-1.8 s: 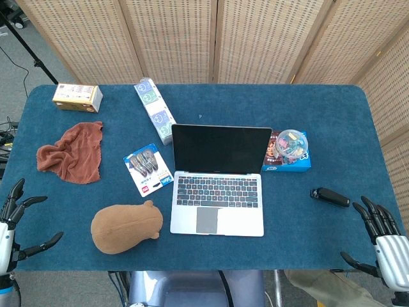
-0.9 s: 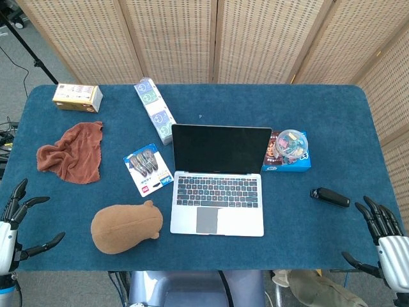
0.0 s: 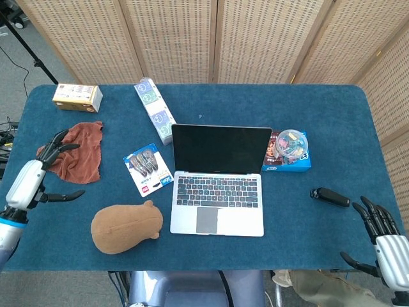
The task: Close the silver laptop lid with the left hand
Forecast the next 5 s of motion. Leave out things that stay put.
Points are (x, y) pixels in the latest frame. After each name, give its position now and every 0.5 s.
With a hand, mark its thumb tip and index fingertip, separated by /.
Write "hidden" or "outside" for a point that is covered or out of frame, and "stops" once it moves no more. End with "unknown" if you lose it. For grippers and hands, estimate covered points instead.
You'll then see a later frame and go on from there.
silver laptop: (219, 180) (219, 180) (219, 180) (219, 180) (219, 180) (219, 180) (219, 180) (219, 181) (219, 184) (219, 189) (219, 197)
left robot hand: (85, 191)/(80, 146) (111, 160)/(117, 111) (149, 137)/(159, 89) (194, 138)/(210, 91) (215, 152)/(235, 111) (214, 159)/(234, 121) (212, 162)/(231, 126) (212, 166)/(231, 132) (208, 174)/(230, 141) (206, 186)/(229, 151) (204, 203)/(230, 168)
right robot hand: (341, 253)/(353, 203) (339, 252)/(350, 202) (342, 249)/(354, 200) (343, 250)/(355, 201) (346, 254)/(357, 205) (349, 254)/(361, 205) (349, 254)/(361, 205) (347, 255)/(358, 206) (344, 256)/(355, 207) (342, 258)/(351, 208) (339, 260)/(347, 211)

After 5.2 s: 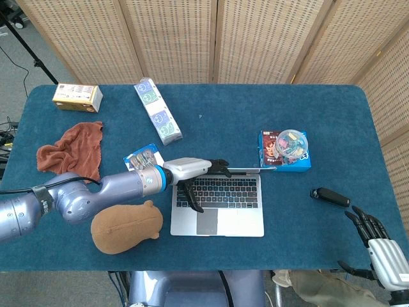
left robot hand: (203, 212)/(231, 177) (201, 222)/(230, 188) (202, 233)/(231, 199) (204, 244)/(234, 213) (206, 256)/(234, 228) (204, 264)/(231, 237) (201, 267)/(227, 239) (200, 246)/(227, 217) (171, 211)/(191, 173) (118, 199)/(122, 157) (78, 225)/(66, 185)
right robot hand: (338, 262)/(345, 212) (336, 267)/(341, 216) (339, 284)/(345, 232) (349, 296)/(357, 245) (352, 303)/(361, 251) (350, 304)/(359, 251) (348, 304)/(356, 252) (346, 304)/(353, 252) (341, 299)/(345, 246) (336, 284)/(341, 232) (335, 266)/(343, 215)

